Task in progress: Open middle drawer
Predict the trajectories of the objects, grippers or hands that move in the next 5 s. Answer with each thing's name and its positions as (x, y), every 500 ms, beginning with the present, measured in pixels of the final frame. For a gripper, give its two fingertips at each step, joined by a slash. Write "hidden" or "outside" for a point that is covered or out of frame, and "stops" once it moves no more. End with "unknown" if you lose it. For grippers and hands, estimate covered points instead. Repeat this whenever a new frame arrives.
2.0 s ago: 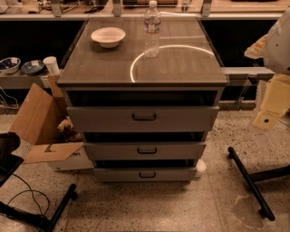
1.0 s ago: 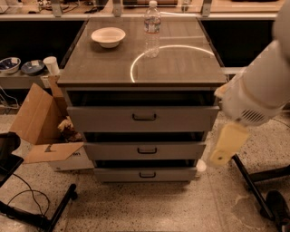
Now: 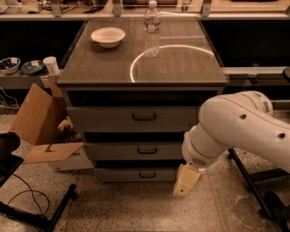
robot gripper: (179, 195)/(186, 137) (167, 193)/(173, 140) (159, 192)/(164, 143) (159, 194)/(163, 149) (166, 190)/(168, 150) (166, 187)/(168, 149) (168, 180)/(169, 145) (170, 175)/(171, 142) (171, 171)/(172, 140) (172, 167)/(173, 142) (177, 162)/(177, 152)

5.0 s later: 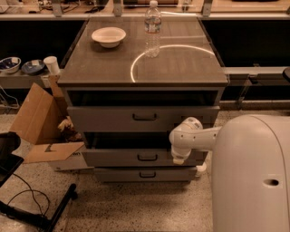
gray middle drawer: (145, 151) (145, 153) (144, 154) (144, 155) (145, 155) (145, 155) (145, 155) (145, 156) (145, 157) (145, 159) (145, 164)
robot gripper: (177, 162)/(177, 152) (178, 162)/(177, 155) (179, 163)/(178, 158) (179, 165)/(179, 159) (180, 166)/(179, 160) (179, 169)/(179, 157) (178, 179)/(179, 149) (178, 183)/(180, 153) (181, 193)/(183, 166) (184, 184)/(184, 170) (184, 185)/(184, 177)

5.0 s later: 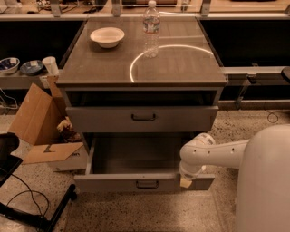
gray middle drawer: (145, 164) (145, 164) (145, 165) (145, 166) (145, 167) (145, 167) (145, 167) (145, 167) (145, 167) (145, 169) (145, 172)
robot gripper: (184, 185)/(184, 177) (185, 186)/(184, 178) (185, 188)/(185, 180) (186, 190)/(186, 182) (187, 193)/(187, 184) (187, 193)/(187, 184) (187, 193)/(187, 184) (186, 203)/(187, 177) (186, 211)/(188, 174) (192, 220)/(193, 186) (195, 214)/(195, 193)

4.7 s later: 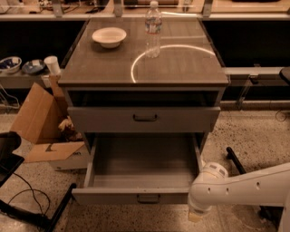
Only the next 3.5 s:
gray middle drawer: (145, 171) (145, 173) (145, 175) (145, 178) (145, 180) stops
robot gripper: (193, 221)/(194, 190) (196, 210)/(195, 194) (197, 209)/(196, 199) (199, 213)/(198, 204) (200, 217)/(199, 209) (201, 220)/(200, 212) (201, 221)/(200, 211) (201, 222)/(200, 210)

